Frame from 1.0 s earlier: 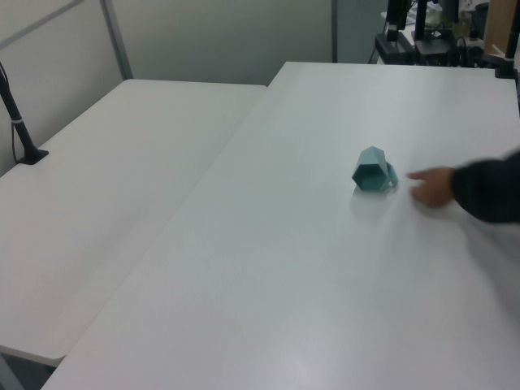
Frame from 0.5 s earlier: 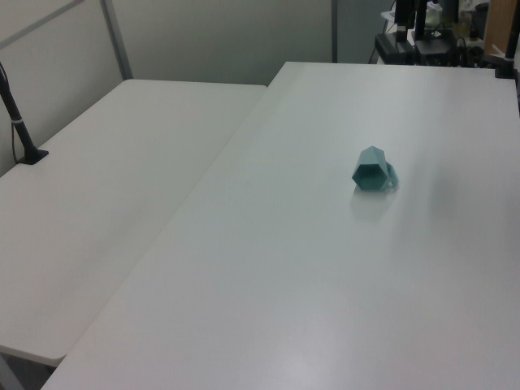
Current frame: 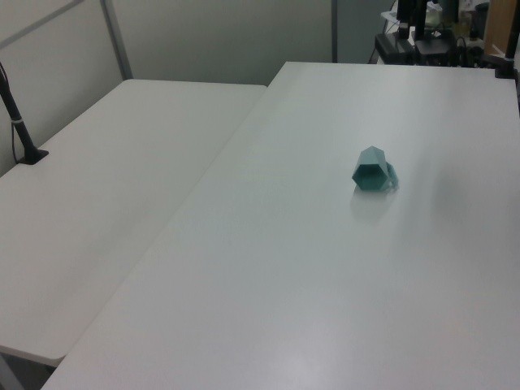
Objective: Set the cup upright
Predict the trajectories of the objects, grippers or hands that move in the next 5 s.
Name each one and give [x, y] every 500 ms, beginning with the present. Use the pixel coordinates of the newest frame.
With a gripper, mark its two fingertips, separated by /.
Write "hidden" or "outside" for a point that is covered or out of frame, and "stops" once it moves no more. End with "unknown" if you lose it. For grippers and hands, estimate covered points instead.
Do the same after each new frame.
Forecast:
teal hexagonal cup: [373, 169] [373, 169] [373, 169] [373, 169] [373, 169] [373, 169] [372, 169] [369, 169] [369, 169] [364, 158] [358, 150]
gripper: [411, 24]/[403, 36] [396, 41]/[388, 64] [378, 85]/[372, 119] [377, 121]/[373, 158] [373, 145]/[370, 182] [376, 141]/[373, 177] [373, 152]/[372, 170] [367, 153]/[366, 159] [367, 153]/[366, 159] [364, 142]/[364, 144] [358, 132]/[357, 133]

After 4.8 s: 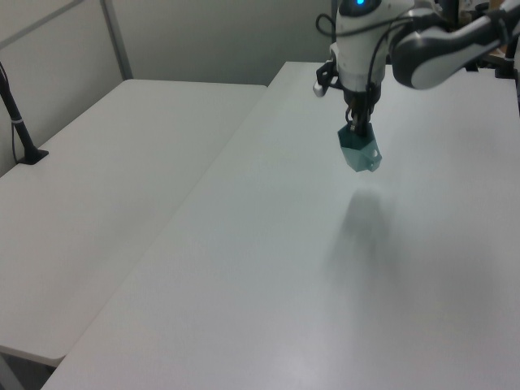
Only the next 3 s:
teal hexagonal cup: [359, 148] [355, 152] [353, 162] [352, 166] stops
gripper: [362, 131]/[361, 132] [360, 139]/[359, 140] [359, 151]/[358, 152] [361, 151]/[358, 153] [369, 149]/[358, 156] [367, 117]/[349, 127] [372, 77]/[358, 87]

